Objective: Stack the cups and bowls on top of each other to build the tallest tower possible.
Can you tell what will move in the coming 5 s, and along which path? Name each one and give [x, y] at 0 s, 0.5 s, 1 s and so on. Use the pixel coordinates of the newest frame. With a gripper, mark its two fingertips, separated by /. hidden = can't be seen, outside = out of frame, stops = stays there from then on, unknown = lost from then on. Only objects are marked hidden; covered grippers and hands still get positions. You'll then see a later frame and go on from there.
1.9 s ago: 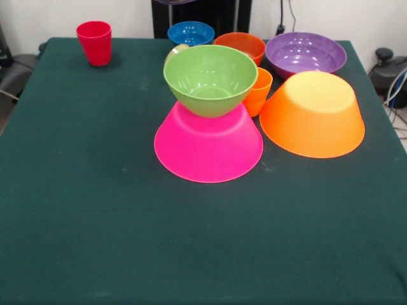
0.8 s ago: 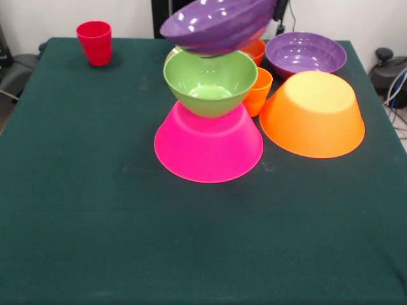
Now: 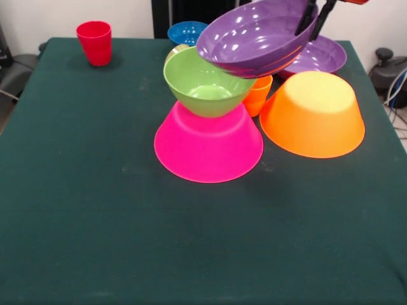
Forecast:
purple shallow bowl: [257, 38] [258, 27] [248, 9] [247, 13] [236, 30] [221, 39] [212, 40] [214, 45] [214, 52] [214, 42] [219, 44]
green bowl: [211, 80] [211, 80] [211, 80] [211, 80] [211, 80] [211, 80] [211, 80] [210, 79] [209, 73] [206, 61] [210, 60]
gripper: [309, 39]/[309, 39] [305, 27]/[305, 27] [293, 12]/[293, 12] [290, 21]/[290, 21] [281, 46]/[281, 46] [264, 54]/[264, 54] [254, 54]/[254, 54] [260, 60]/[260, 60] [256, 68]/[256, 68] [247, 61]/[247, 61] [255, 64]/[255, 64]

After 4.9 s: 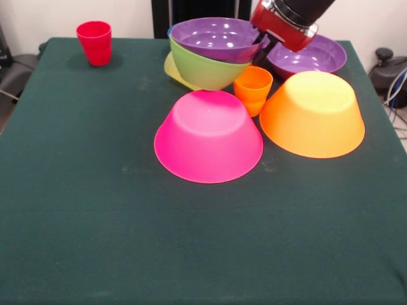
purple shallow bowl: [219, 43] [218, 46] [214, 60] [216, 75] [221, 79] [230, 84] [295, 107] [324, 118] [293, 105] [269, 88] [231, 82]
green bowl: [211, 60] [210, 63] [206, 78] [209, 94] [216, 101] [223, 106] [260, 133] [274, 165] [271, 168] [270, 165] [270, 165]
large pink bowl: [209, 137] [207, 141] [203, 158] [202, 174] [203, 181] [203, 184] [203, 187] [196, 186] [189, 184] stops
gripper: [254, 63]/[254, 63] [254, 65]/[254, 65] [250, 79]/[250, 79] [257, 90]/[257, 90] [266, 93]/[266, 93] [271, 93]/[271, 93] [327, 109]/[327, 109] [378, 115]/[378, 115] [334, 109]/[334, 109] [315, 99]/[315, 99] [304, 94]/[304, 94]

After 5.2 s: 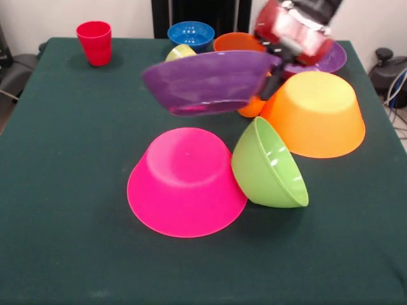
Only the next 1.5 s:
purple shallow bowl: [209, 82] [159, 89] [139, 87] [139, 87]
large pink bowl: [188, 183] [190, 191] stops
pale yellow cup: [188, 67] [189, 67] [198, 60] [198, 60]
gripper: [267, 97]/[267, 97] [196, 76]/[191, 72] [236, 74]/[217, 62] [294, 58]/[271, 48]

